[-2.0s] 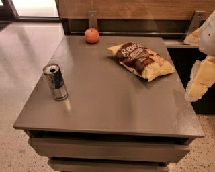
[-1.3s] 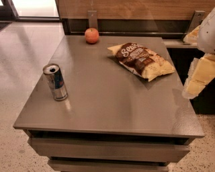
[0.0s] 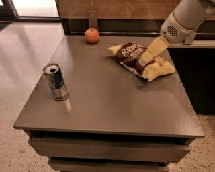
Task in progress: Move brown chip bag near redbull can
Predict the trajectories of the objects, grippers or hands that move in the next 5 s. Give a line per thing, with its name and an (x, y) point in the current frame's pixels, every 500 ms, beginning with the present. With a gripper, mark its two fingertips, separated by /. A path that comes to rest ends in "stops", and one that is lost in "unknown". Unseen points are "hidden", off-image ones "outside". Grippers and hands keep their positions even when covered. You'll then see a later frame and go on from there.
robot gripper with yellow fingers: (142, 63)/(163, 35) (135, 62)/(155, 37) (131, 65)/(149, 43) (134, 70)/(145, 53) (136, 67)/(143, 56) (137, 65)/(142, 56) stops

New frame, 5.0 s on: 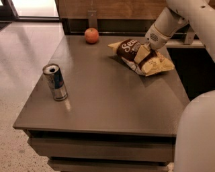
brown chip bag: (141, 58) (140, 59) (139, 60) (138, 60) (138, 60) (138, 57) (136, 51) (128, 47) (115, 45) (103, 43) (99, 43)
robot gripper with yellow fingers: (137, 65)/(142, 56) (134, 67)/(143, 54) (129, 70)/(144, 51) (128, 70)/(143, 52) (131, 71)/(141, 55) (134, 65)/(139, 56) (133, 59)/(139, 50) (125, 55)/(130, 46) (113, 53)/(118, 45) (101, 51)/(106, 43) (97, 51)/(101, 43)

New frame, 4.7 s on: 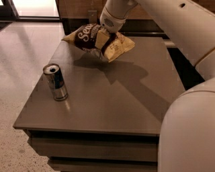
brown chip bag: (99, 42) (99, 43) (94, 46) (86, 49) (80, 53) (76, 57) (76, 60) (77, 61) (81, 66) (83, 71) (83, 71)
robot gripper with yellow fingers: (97, 50)/(102, 42) (96, 51)/(101, 43) (90, 54)/(96, 46) (82, 57)/(88, 49) (76, 60)/(82, 52) (72, 64)/(78, 56) (71, 67)/(78, 58) (72, 68)/(79, 60) (70, 68)/(89, 56) (64, 68)/(101, 49) (62, 69)/(104, 46)

